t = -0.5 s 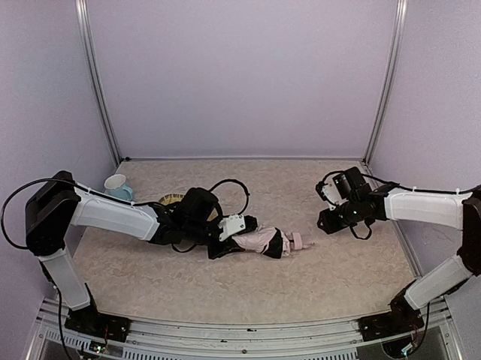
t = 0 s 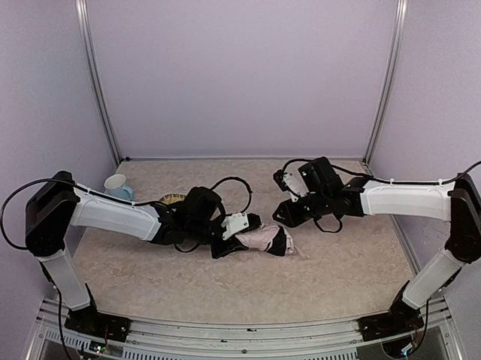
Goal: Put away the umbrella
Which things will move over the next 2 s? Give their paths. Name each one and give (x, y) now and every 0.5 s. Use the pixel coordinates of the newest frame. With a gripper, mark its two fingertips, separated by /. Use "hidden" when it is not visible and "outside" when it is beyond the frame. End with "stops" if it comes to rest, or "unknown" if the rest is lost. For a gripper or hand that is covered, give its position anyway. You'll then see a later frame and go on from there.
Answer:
pink and black folded umbrella: (263, 239) (279, 238) (280, 243) (281, 248) (282, 251)
robot's left gripper: (246, 238)/(247, 246) (263, 237)/(264, 245) (270, 228)/(269, 258) (206, 173)/(222, 201) (116, 194)/(143, 195)
robot's right gripper: (275, 216)/(281, 214) (326, 194)/(335, 192) (327, 198)/(339, 194) (342, 195)/(366, 195) (361, 196)/(384, 199)

